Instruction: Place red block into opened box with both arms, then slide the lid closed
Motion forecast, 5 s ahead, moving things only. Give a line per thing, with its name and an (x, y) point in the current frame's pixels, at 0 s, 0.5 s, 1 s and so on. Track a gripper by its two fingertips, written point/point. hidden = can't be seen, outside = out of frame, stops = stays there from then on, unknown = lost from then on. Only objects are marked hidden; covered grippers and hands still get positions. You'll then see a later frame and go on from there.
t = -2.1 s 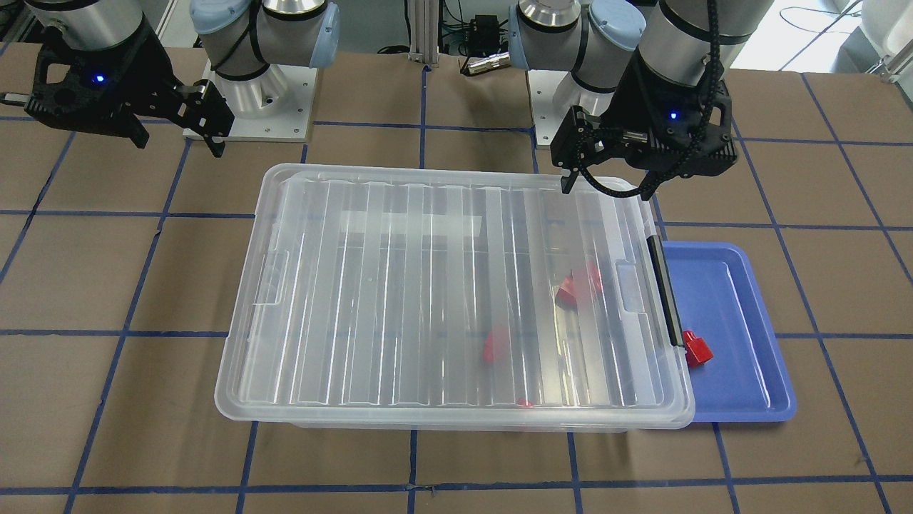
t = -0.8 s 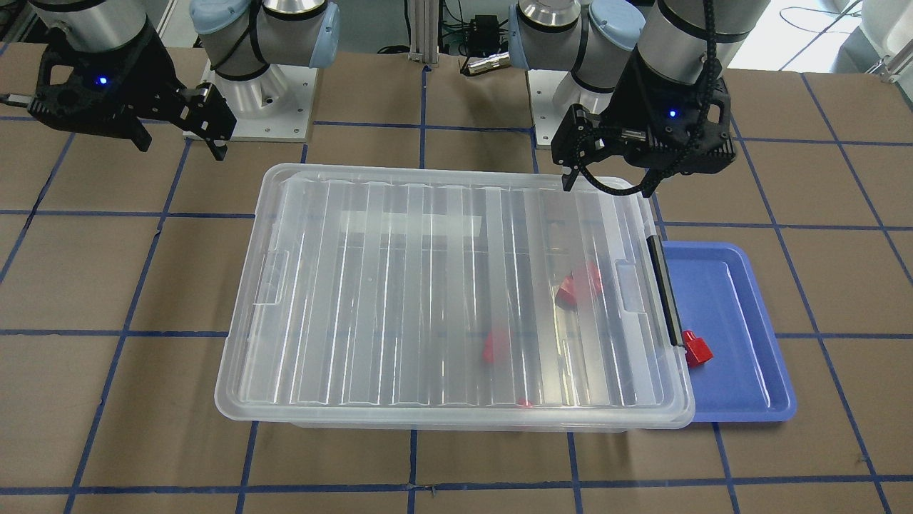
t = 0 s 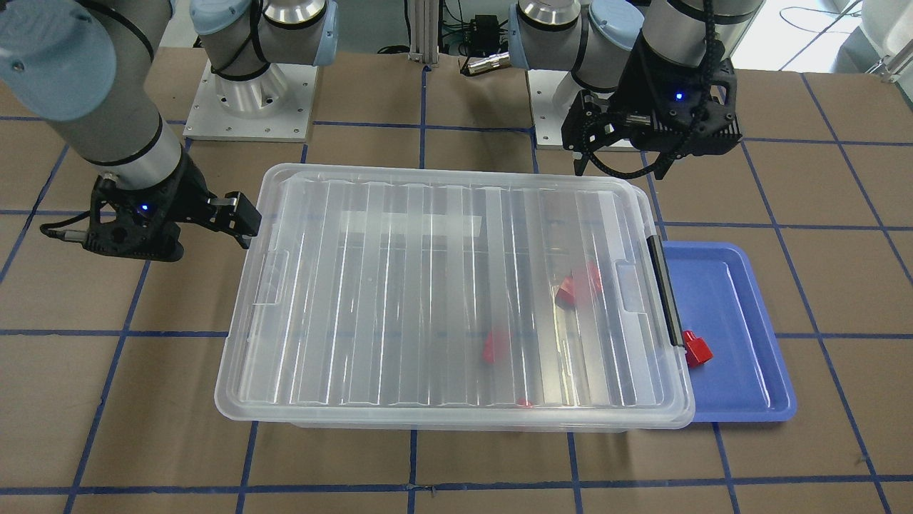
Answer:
clear plastic lid: (455, 291) (455, 291) (455, 291) (455, 291) (438, 291) (421, 290) (403, 290) (374, 290) (349, 289) (332, 289) (324, 288)
red block: (696, 348) (696, 348) (696, 348) (696, 348) (696, 348) (696, 348) (696, 348) (696, 348) (696, 348) (696, 348) (716, 348)
robot's left gripper: (652, 176)/(580, 172) (654, 173)/(581, 169) (651, 182)/(579, 179) (651, 184)/(579, 181) (652, 184)/(581, 181) (697, 204)/(628, 202) (772, 271)/(709, 260) (771, 319)/(717, 306) (749, 336)/(700, 330) (725, 339)/(682, 340) (716, 348)/(678, 350)
robot's right gripper: (245, 241)/(179, 235) (254, 263)/(191, 258) (257, 274)/(194, 270) (252, 278)/(188, 275) (251, 281)/(189, 279) (237, 286)/(174, 284) (208, 287)/(144, 288) (180, 287)/(114, 290) (149, 284)/(82, 289) (134, 281)/(66, 289) (125, 281)/(56, 287)

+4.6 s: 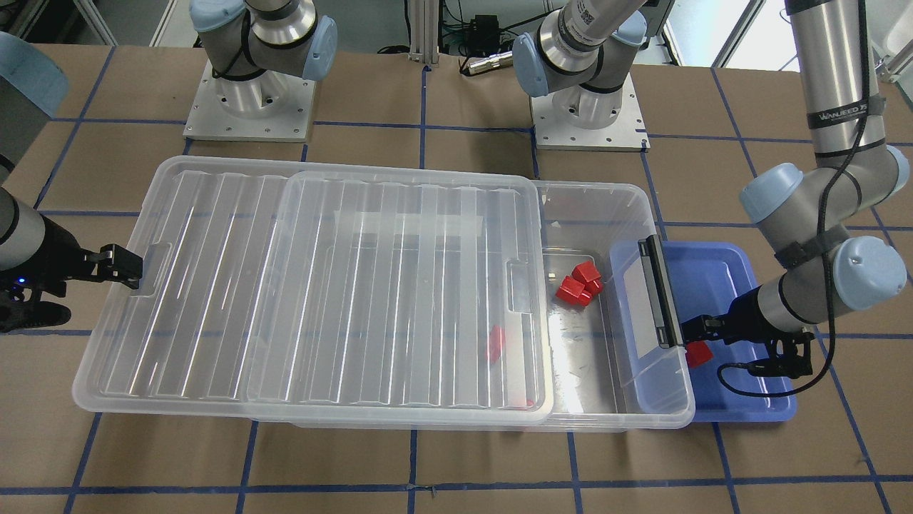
red block: (696, 348) (721, 348) (746, 348) (770, 348) (720, 337) (665, 326) (610, 314) (591, 318) (579, 324) (571, 328) (571, 328)
robot's left gripper: (722, 340)/(679, 341) (715, 348)/(679, 350) (717, 351)/(700, 352) (771, 346)/(750, 345) (713, 326)/(686, 324) (649, 311)/(624, 311) (615, 310)/(593, 310) (595, 323)/(575, 323) (589, 320)/(570, 322) (600, 322)/(563, 325) (630, 298)/(572, 302)
robot's right gripper: (132, 281)/(64, 288) (123, 280)/(54, 287) (119, 280)/(49, 287) (116, 279)/(46, 286) (85, 260)/(5, 266) (57, 212)/outside (54, 182)/outside (57, 183)/outside (61, 185)/outside stops

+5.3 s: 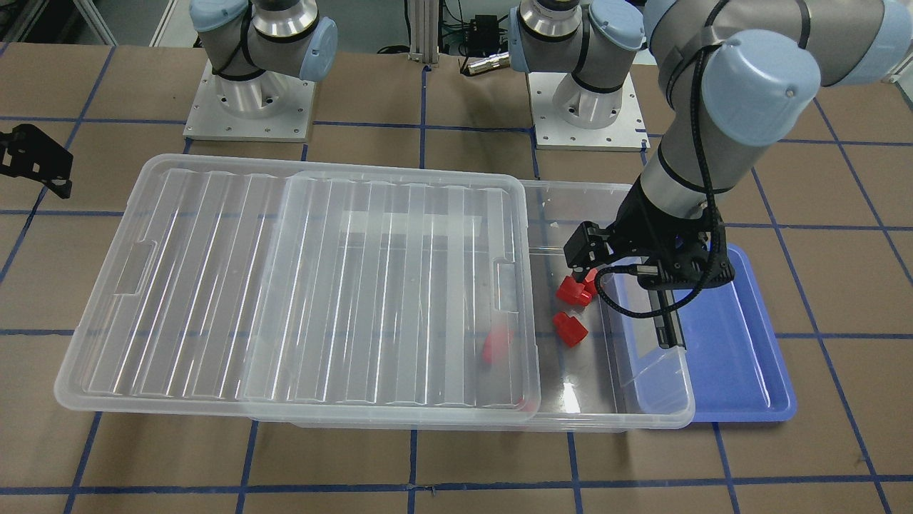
clear plastic lid: (314, 287) (314, 287) (314, 287) (314, 287) (314, 287) (314, 287) (317, 287) (341, 288) (364, 288) (388, 288) (422, 289)
robot's left gripper: (642, 275)/(579, 277) (653, 236)/(586, 238) (669, 175)/(599, 177) (690, 150)/(615, 153) (687, 150)/(613, 152) (688, 145)/(614, 147) (686, 155)/(614, 158) (665, 185)/(594, 188) (654, 189)/(584, 191) stops
robot's right gripper: (63, 192)/outside (57, 202)/outside (54, 234)/outside (75, 260)/(0, 260) (80, 277)/(7, 278) (86, 277)/(15, 277) (90, 278)/(19, 278) (97, 278)/(26, 279) (120, 279)/(52, 278) (170, 282)/(106, 278) (208, 282)/(145, 276)

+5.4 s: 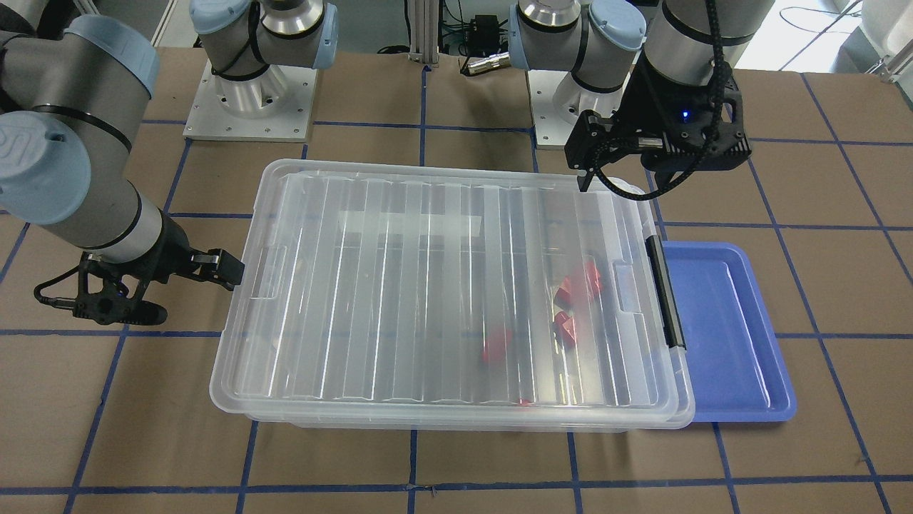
robot's right gripper: (231, 282)/(168, 275) (220, 272)/(154, 264) (247, 189)/(178, 175) (272, 149)/(202, 135) (265, 144)/(195, 130) (262, 146)/(192, 132) stops

